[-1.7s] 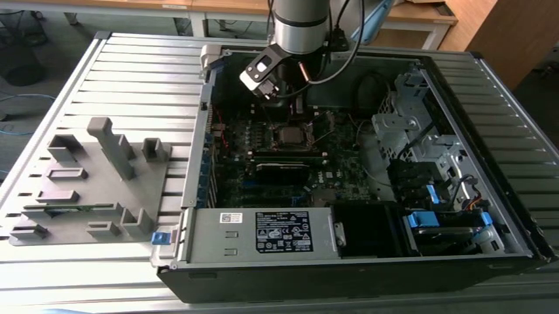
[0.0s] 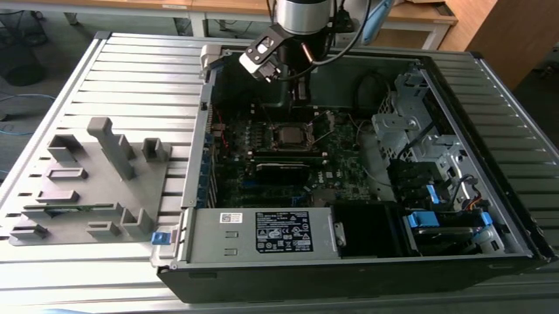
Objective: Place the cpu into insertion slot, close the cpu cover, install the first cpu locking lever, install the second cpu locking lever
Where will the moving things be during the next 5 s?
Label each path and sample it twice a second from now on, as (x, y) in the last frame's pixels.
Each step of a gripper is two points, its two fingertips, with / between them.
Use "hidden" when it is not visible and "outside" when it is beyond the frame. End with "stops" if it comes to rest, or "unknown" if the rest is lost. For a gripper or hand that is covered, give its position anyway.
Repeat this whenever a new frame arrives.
gripper: (298, 112)/(298, 112) (298, 112)/(298, 111) (298, 112)/(298, 111) (298, 112)/(298, 111) (298, 112)/(298, 111) (301, 112)/(301, 111) (303, 111)/(303, 111) (306, 111)/(306, 111) (309, 111)/(309, 111) (312, 111)/(312, 110) (316, 111)/(316, 110)

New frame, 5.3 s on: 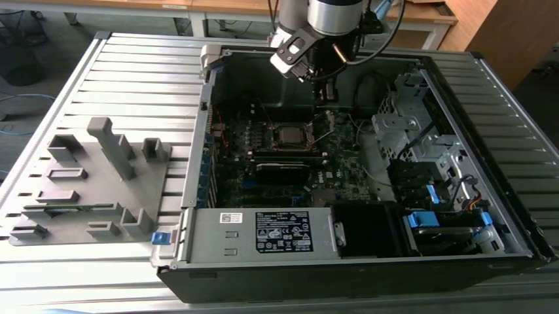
gripper: (319, 111)/(319, 110) (324, 110)/(324, 110) (329, 110)/(329, 110) (334, 110)/(333, 110) (339, 109)/(339, 109) stops

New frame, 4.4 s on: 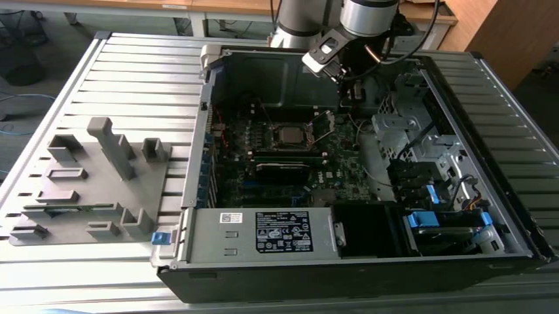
gripper: (342, 109)/(342, 109) (342, 109)/(342, 109) (342, 110)/(342, 110) (341, 112)/(341, 112) (341, 114)/(341, 113) (340, 115)/(340, 115) (340, 116)/(340, 116) (340, 116)/(340, 116) (337, 117)/(337, 116) (330, 117)/(329, 117) (326, 117)/(326, 117)

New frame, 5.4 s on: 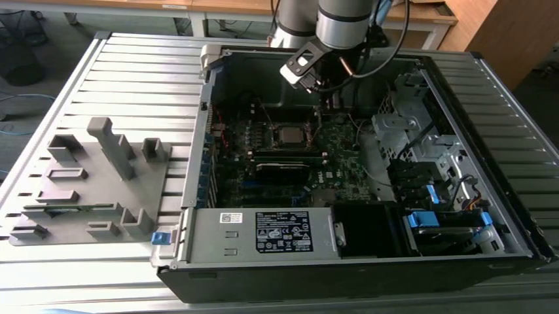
metal CPU cover: (314, 125) (312, 125) (311, 125) (308, 124) (302, 127) (293, 134) stops
gripper: (326, 117)/(326, 117) (322, 118)/(322, 118) (322, 118)/(322, 118) (320, 119)/(320, 118) (315, 119)/(315, 119) (314, 119)/(314, 119) stops

